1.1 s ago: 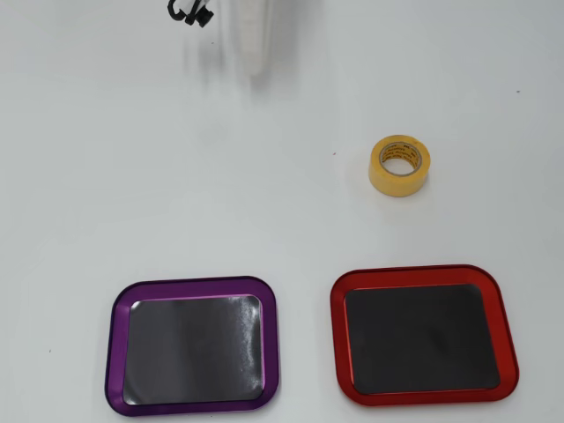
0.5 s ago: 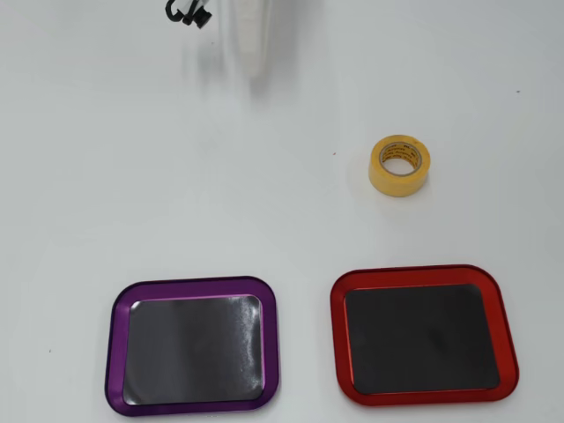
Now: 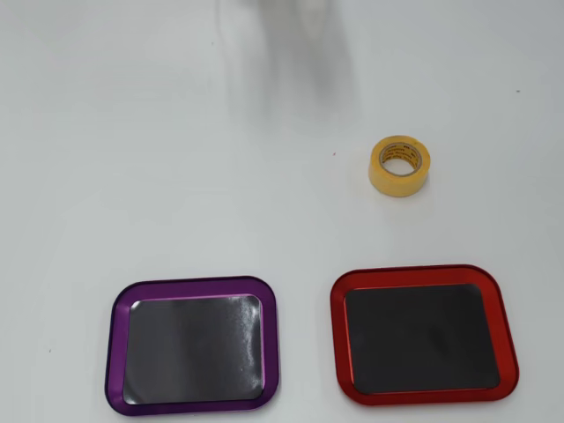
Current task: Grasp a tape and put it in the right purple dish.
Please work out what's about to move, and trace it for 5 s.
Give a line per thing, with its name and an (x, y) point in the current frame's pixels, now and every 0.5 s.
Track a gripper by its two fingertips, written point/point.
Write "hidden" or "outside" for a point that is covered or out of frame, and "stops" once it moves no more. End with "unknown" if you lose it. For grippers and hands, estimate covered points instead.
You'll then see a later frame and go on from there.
yellow tape roll: (399, 166) (399, 166) (399, 166) (399, 166) (399, 166) (397, 167) (397, 167) (397, 146) (356, 119) (267, 113) (216, 228)
gripper: (307, 32)/(308, 32) (337, 75)/(351, 90) (388, 87)/(409, 100) (399, 117)/(419, 131) (379, 132)/(397, 148) (375, 133)/(393, 149) (379, 133)/(396, 148) (385, 130)/(387, 131) (394, 60)/(394, 60) (233, 100)/(233, 99) (219, 238)/(219, 239)

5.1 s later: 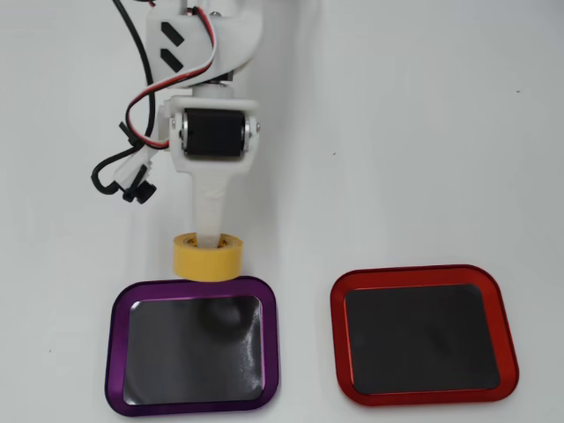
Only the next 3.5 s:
yellow tape roll: (208, 256) (204, 294) (201, 331) (197, 368) stops
gripper: (206, 252)/(206, 252) (186, 263)/(186, 263) (183, 264)/(184, 267) (174, 219)/(173, 225) (233, 43)/(223, 40) (253, 58)/(245, 53) (263, 70)/(260, 74) (266, 67)/(265, 67)

